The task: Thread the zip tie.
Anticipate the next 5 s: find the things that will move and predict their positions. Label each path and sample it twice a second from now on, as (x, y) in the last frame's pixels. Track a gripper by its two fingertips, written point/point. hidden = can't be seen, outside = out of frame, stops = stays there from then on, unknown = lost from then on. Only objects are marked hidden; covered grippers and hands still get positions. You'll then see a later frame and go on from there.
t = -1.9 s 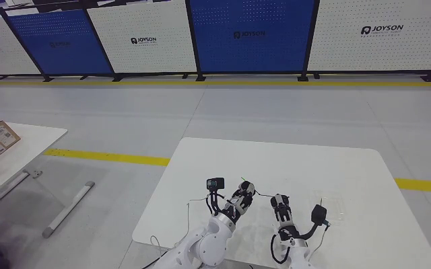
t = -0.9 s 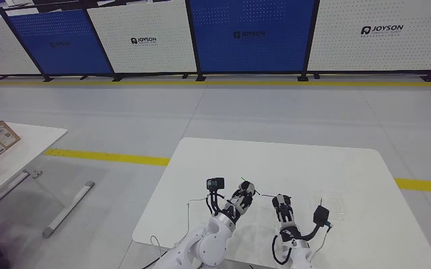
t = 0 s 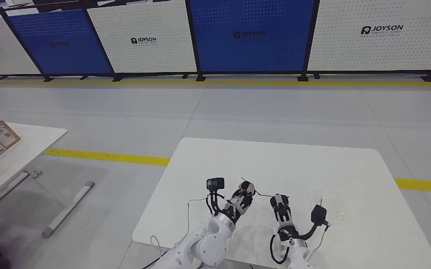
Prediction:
robot's right gripper: (276, 193)/(276, 194) (285, 195)/(285, 195) (280, 194)/(280, 194) (276, 194)/(276, 194) stops

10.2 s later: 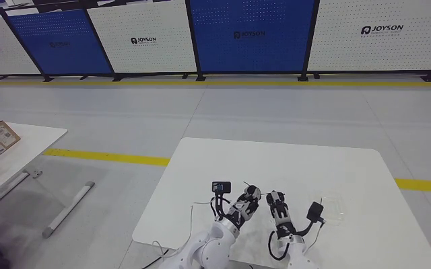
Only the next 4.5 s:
black zip tie: (253, 188) (253, 188) (251, 187) (251, 187) (251, 186) (245, 180) (243, 178) (242, 175) (243, 175) (248, 178)
black zip tie: (270, 194) (270, 194) (271, 194) (271, 194) (269, 193) (267, 188) (267, 182) (266, 176) (267, 175) (272, 178)
robot's left gripper: (259, 187)/(259, 187) (259, 188)/(259, 188) (247, 186)/(264, 187) (255, 185)/(255, 185) (257, 186)/(258, 186) (246, 176)/(246, 176) (247, 177)/(247, 177) (246, 173)/(246, 173) (246, 173)/(246, 173) (251, 175)/(251, 175)
robot's right gripper: (272, 190)/(272, 190) (272, 191)/(272, 191) (274, 192)/(274, 192) (274, 192)/(274, 192) (271, 191)/(271, 192) (278, 186)/(277, 203) (277, 187)/(279, 205) (271, 189)/(284, 204) (263, 194)/(284, 201) (259, 195)/(285, 200)

